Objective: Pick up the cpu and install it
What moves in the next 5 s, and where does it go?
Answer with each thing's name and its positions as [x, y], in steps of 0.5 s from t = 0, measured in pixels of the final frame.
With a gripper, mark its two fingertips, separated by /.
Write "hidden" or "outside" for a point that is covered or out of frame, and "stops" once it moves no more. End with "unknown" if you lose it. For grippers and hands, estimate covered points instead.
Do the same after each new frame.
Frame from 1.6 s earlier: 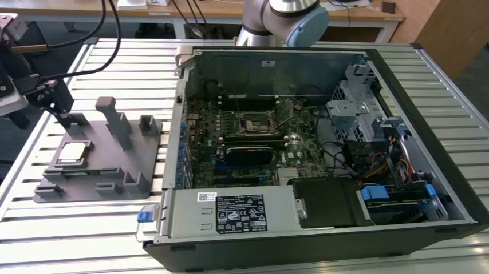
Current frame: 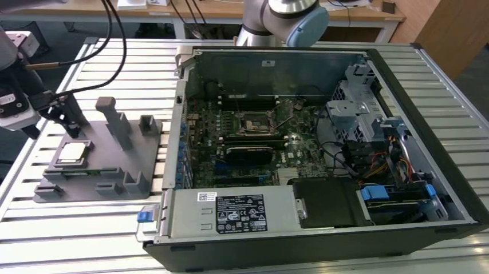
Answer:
gripper: [81, 142]/[47, 144] [85, 145]/[52, 147] [87, 147]/[54, 149] [89, 149]/[56, 151] [90, 150]/[58, 152] [90, 150]/[58, 152] [90, 150]/[58, 152] [91, 151]/[59, 153] [92, 152]/[60, 154] [93, 154]/[61, 156] [94, 155]/[63, 157]

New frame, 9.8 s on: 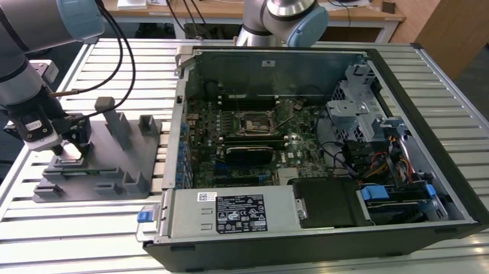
silver square CPU: [73, 151] [73, 151] [73, 151] [73, 151] [73, 151] [71, 150] [68, 148] [64, 145] stops
gripper: [89, 158]/[68, 159] [89, 158]/[68, 159] [90, 158]/[67, 159] [90, 157]/[66, 159] [90, 157]/[66, 159] [88, 158]/[68, 159] [86, 155]/[65, 156] [83, 151]/[62, 152] stops

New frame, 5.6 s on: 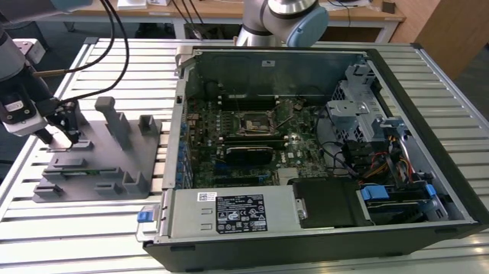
silver square CPU: [60, 140] [58, 138] [56, 136] [55, 135] [54, 133] [52, 132] [51, 131] [50, 129] [49, 128] [47, 125] [45, 123]
gripper: [80, 147]/[58, 148] [78, 145]/[56, 146] [77, 143]/[55, 145] [76, 142]/[54, 143] [75, 141]/[53, 142] [74, 140]/[52, 141] [73, 139]/[51, 140] [72, 137]/[49, 139] [71, 136]/[48, 137] [70, 134]/[46, 135] [68, 131]/[44, 132]

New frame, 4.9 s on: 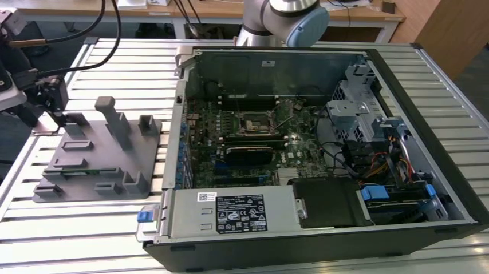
silver square CPU: [45, 123] [42, 121] [39, 118] [36, 114] [32, 110] [28, 105] [23, 100] [19, 94] [14, 88] [10, 82] [5, 75]
gripper: [68, 132]/[44, 133] [66, 129]/[42, 130] [63, 126]/[39, 127] [61, 122]/[36, 123] [58, 118]/[33, 120] [54, 114]/[29, 115] [51, 109]/[25, 110] [47, 104]/[20, 105] [43, 98]/[15, 99] [39, 93]/[11, 94] [35, 87]/[7, 88]

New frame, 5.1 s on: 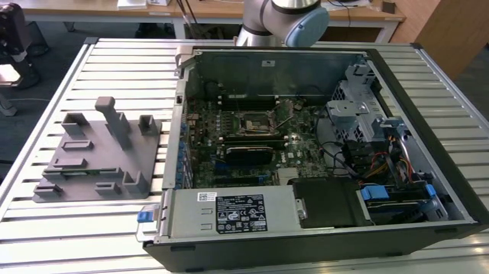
silver square CPU: [5, 74] [3, 68] [1, 62] hidden hidden hidden hidden [1, 48] [3, 46] [10, 47] [18, 47]
gripper: [35, 86]/[6, 87] [30, 80]/[1, 81] [26, 73]/outside [19, 65]/outside [17, 62]/outside [17, 62]/outside [20, 62]/outside [27, 62]/outside [35, 62]/[4, 62] [43, 61]/[12, 62] [51, 61]/[20, 62]

